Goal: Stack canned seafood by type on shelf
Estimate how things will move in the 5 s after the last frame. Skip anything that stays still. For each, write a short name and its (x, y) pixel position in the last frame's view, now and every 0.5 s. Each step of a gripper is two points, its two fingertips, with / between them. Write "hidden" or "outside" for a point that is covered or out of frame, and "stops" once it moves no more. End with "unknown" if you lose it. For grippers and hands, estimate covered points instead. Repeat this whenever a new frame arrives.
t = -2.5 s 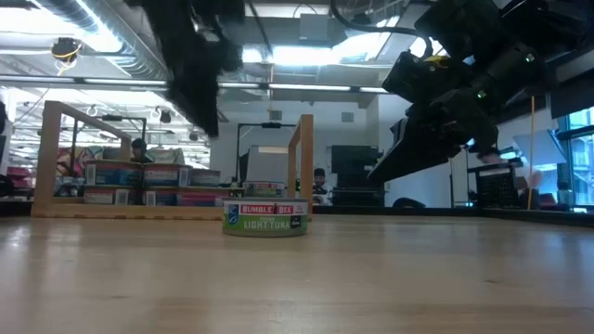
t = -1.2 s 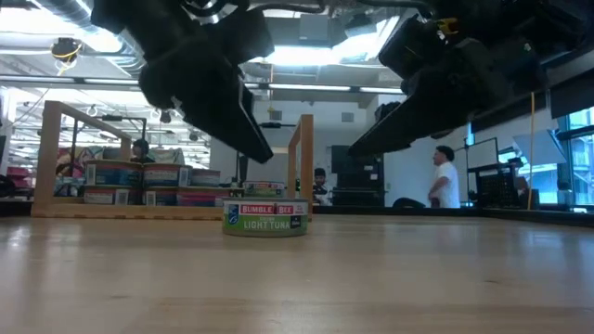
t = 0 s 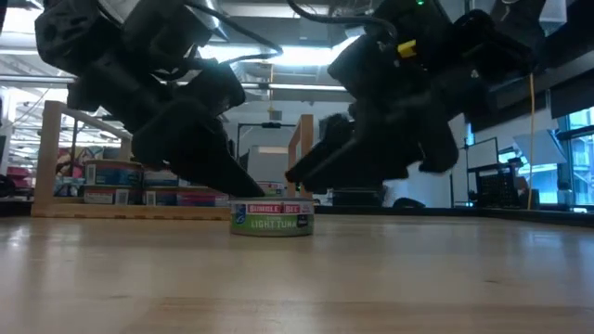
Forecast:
green Bumble Bee tuna can: (272, 217) (264, 206) (263, 202) (266, 194) (337, 162) (323, 140) (290, 134) (277, 159) (270, 192) (264, 195) (262, 205)
robot's left gripper: (254, 215)/(252, 217) (241, 218)/(243, 214) (242, 215)/(244, 209) (250, 203)/(252, 196) (288, 163)/(286, 163) (312, 138)/(316, 139) (306, 142)/(306, 145) (244, 138)/(245, 144) (265, 189)/(265, 198) (266, 184)/(265, 202) (256, 138)/(258, 149)
robot's right gripper: (304, 184)/(287, 178) (308, 204)/(287, 167) (285, 226)/(269, 190) (277, 215)/(270, 198) (342, 169)/(335, 160) (323, 140)/(320, 138) (320, 124)/(316, 122) (356, 132)/(343, 138) (340, 154)/(338, 150) stops

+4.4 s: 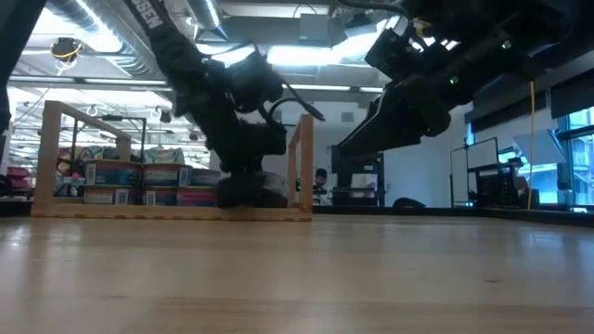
green Bumble Bee tuna can: (265, 192) (262, 205) (262, 205) (262, 205) (260, 205) stops
robot's left gripper: (265, 190)/(265, 207) (258, 148)/(257, 160) (232, 163)/(235, 174) (233, 184)/(231, 198) (207, 188)/(205, 202) (222, 164)/(222, 177) (210, 167)/(203, 167) (202, 183)/(195, 189) (213, 183)/(211, 194) (215, 173)/(218, 187) (238, 88)/(243, 87)

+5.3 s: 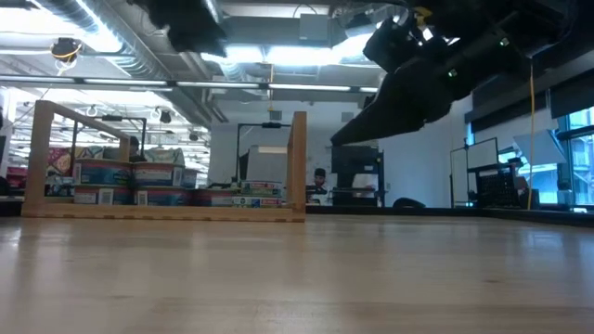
green and white tuna can: hidden hidden hidden hidden hidden (255, 220) (276, 221) (278, 221) (281, 211) (282, 202) (289, 171)
robot's left gripper: (232, 55)/(231, 37) (30, 131)/(21, 133) outside outside (97, 208)/(90, 209) (291, 147)/(289, 146) (279, 158)/(269, 148) (263, 198)/(251, 199) (261, 221)/(253, 219) (255, 217)/(251, 210) (257, 199)/(255, 188)
robot's right gripper: (334, 142)/(331, 143) (330, 128)/(327, 138) (326, 119)/(324, 132) (326, 120)/(324, 132) (327, 121)/(325, 133) (327, 121)/(325, 133) (330, 119)/(322, 134) (324, 115)/(299, 136) (311, 205)/(278, 172) (312, 236)/(286, 180) (288, 208)/(281, 189)

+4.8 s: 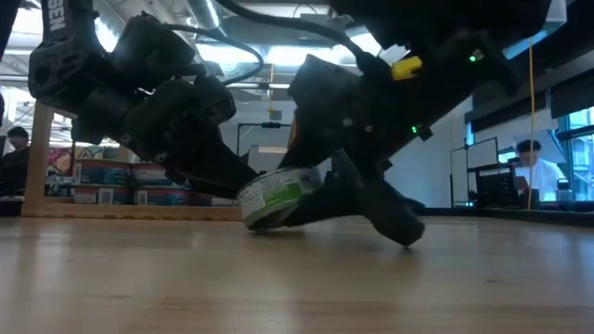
green and white tuna can: (281, 199) (300, 131) (256, 119) (234, 122) (245, 149) (257, 176) (258, 186) stops
robot's left gripper: (256, 214)/(253, 206) (203, 205)/(197, 196) (138, 234)/(126, 227) (130, 235)/(116, 230) (131, 235)/(117, 230) (131, 235)/(117, 230) (131, 235)/(118, 230) (134, 233)/(120, 228) (144, 223)/(131, 216) (181, 204)/(174, 199) (190, 201)/(185, 196)
robot's right gripper: (285, 223)/(273, 186) (301, 147)/(295, 132) (237, 75)/(242, 69) (230, 143)/(236, 135) (244, 167)/(249, 158) (248, 178)/(254, 164) (243, 173)/(249, 158) (293, 102)/(287, 98) (488, 122)/(475, 127) outside outside

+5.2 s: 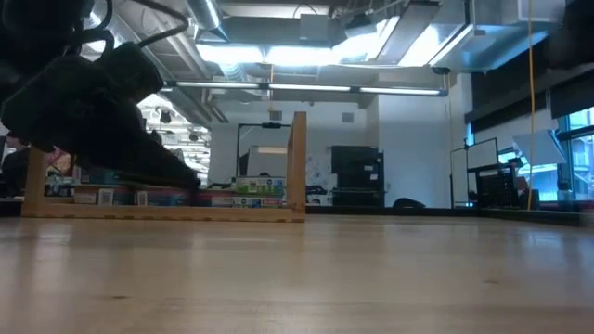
blue and pink salmon can: hidden hidden (316, 215) (317, 215) (335, 206) (347, 197) (349, 192) (435, 127) (426, 118) (384, 107) (341, 99)
robot's left gripper: (198, 187)/(193, 181) (203, 178)/(198, 171) (237, 137)/(233, 125) (319, 157)/(319, 156) (329, 219)/(329, 219) (335, 217)/(335, 216) (337, 210)/(337, 210) (335, 130)/(335, 130) (345, 86)/(341, 79) (352, 100)/(343, 90) (354, 93)/(347, 82)
robot's right gripper: outside (405, 226)/(401, 223) (320, 146)/(317, 148) (373, 91)/(363, 101) (357, 170)/(336, 153) (376, 216)/(342, 167) (354, 219)/(342, 187) (438, 129)/(419, 114) (430, 111)/(419, 105) (392, 111)/(388, 109) (338, 72)/(341, 77)

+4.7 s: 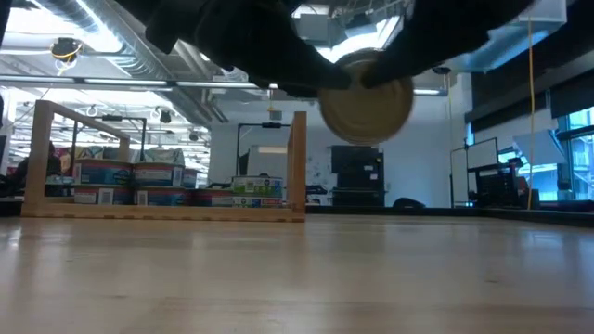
blue and pink salmon can: (366, 96) (325, 101) (275, 107) (233, 133) (221, 166) (216, 170) (215, 171) (214, 179) stops
robot's left gripper: (355, 95)/(347, 83) (352, 94)/(346, 89) (275, 101)/(271, 107) (229, 130)/(231, 139) (223, 167)/(223, 177) (223, 171)/(222, 185) (220, 169)/(218, 183) (216, 169)/(214, 184) (226, 144)/(221, 156) (125, 96)/(101, 71) outside
robot's right gripper: (363, 87)/(363, 88) (338, 71)/(341, 77) (387, 60)/(382, 75) (396, 158)/(396, 146) (401, 188)/(400, 171) (402, 188)/(400, 172) (401, 187)/(400, 171) (406, 192)/(402, 176) (407, 192)/(402, 176) (397, 183)/(395, 171) (391, 176)/(389, 169)

